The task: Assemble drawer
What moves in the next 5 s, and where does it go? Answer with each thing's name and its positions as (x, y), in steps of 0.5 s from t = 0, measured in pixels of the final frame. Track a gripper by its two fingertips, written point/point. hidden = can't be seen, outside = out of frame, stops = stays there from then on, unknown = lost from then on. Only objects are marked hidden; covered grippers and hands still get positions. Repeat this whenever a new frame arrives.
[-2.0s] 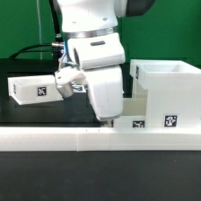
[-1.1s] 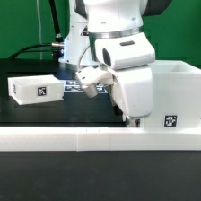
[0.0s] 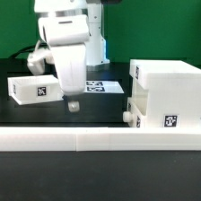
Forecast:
white drawer with knob: (36, 90) (36, 90) (36, 90) (36, 90) (36, 90) (36, 90) (36, 90) (36, 90) (36, 90) (42, 88) (57, 84)
gripper: (69, 104)/(66, 94) (62, 92)/(62, 83) (57, 90)/(72, 82) (46, 80)/(69, 74) (46, 80)/(74, 75) (41, 76)/(67, 73) (39, 81)/(64, 78) (38, 89)/(63, 85) (42, 91)/(60, 89) (51, 90)/(52, 90) (65, 87)/(67, 87)

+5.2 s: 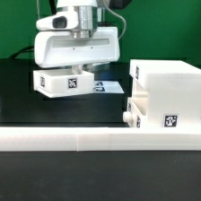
white drawer with knob: (63, 82) (70, 77) (73, 81) (79, 85) (90, 89) (97, 92) (102, 93) (106, 93) (112, 93) (112, 95) (115, 95)
gripper: (79, 84)/(80, 84) (87, 76)/(88, 76) (82, 80)/(83, 80) (82, 82)/(82, 82) (84, 84)/(84, 83) (88, 89)/(88, 89) (93, 90)/(93, 89) (95, 90)/(95, 90) (103, 91)/(103, 90) (101, 92)/(100, 91) (105, 92)/(104, 91)

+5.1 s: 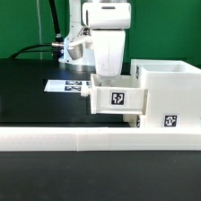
white drawer with knob: (116, 95) (118, 95) (119, 95) (120, 96) (119, 96) (118, 96) (120, 96) (123, 96) (127, 96) (129, 96) (129, 96)
gripper: (105, 92)/(104, 91) (106, 92)/(106, 92) (110, 92)/(109, 92) (110, 93)/(110, 92) (110, 92)/(110, 92) (108, 92)/(108, 91) (107, 93)/(107, 92) (109, 93)/(108, 92) (114, 93)/(114, 92) (115, 93)/(114, 92) (118, 86)/(114, 78)

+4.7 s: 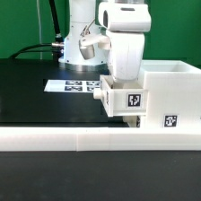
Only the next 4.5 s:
white drawer with knob: (129, 96) (129, 96) (129, 96) (129, 96) (129, 96) (129, 96) (131, 96) (138, 95) (150, 96) (158, 96)
gripper: (116, 93)/(114, 88) (114, 78)/(110, 69) (99, 72)/(95, 63) (84, 84)/(79, 72) (81, 101)/(76, 87) (81, 104)/(78, 90) (95, 105)/(91, 94) (111, 106)/(107, 94) (126, 112)/(117, 100) (133, 112)/(124, 98)

